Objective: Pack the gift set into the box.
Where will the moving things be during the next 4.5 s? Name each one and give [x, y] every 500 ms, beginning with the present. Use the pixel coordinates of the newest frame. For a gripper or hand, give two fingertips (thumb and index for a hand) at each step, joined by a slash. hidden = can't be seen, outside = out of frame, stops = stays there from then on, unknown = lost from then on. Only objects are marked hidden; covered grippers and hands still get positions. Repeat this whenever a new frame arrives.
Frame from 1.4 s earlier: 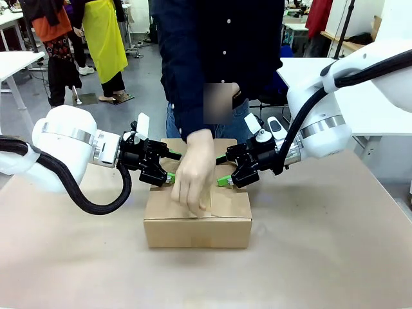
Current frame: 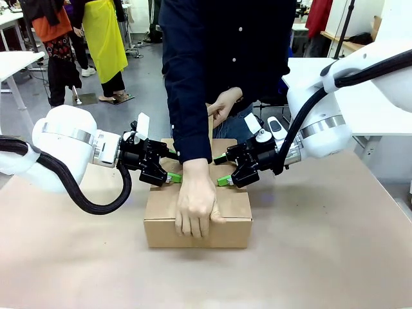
strip of brown packing tape: [202, 167] [202, 167] [202, 169] [201, 173] [201, 176] [201, 178] stops
hand on the left: [225, 221]/[205, 237] [227, 191]/[208, 232] [223, 158]/[209, 194] [222, 139]/[210, 170] [220, 120]/[212, 146] [216, 124]/[208, 144] [210, 134]/[203, 148] outside outside outside
hand on the right: [205, 113]/[207, 108] [203, 115]/[206, 116] [201, 116]/[205, 118] [205, 121]/[208, 125] [209, 126]/[211, 132] [221, 133]/[223, 141] [234, 140]/[237, 150] outside outside [242, 147]/[247, 155]
robot's left gripper: [181, 180]/[181, 158] [181, 180]/[181, 157] [181, 180]/[181, 158] [181, 180]/[181, 158] [181, 180]/[181, 158] [181, 180]/[181, 158] [181, 180]/[181, 158] [181, 180]/[181, 158] [164, 175]/[167, 155] [52, 168]/[56, 152]
robot's right gripper: [215, 163]/[218, 182] [215, 163]/[218, 182] [215, 163]/[218, 182] [215, 164]/[218, 182] [215, 164]/[218, 182] [215, 164]/[218, 182] [215, 164]/[218, 182] [215, 164]/[218, 182] [233, 152]/[235, 169] [356, 145]/[354, 154]

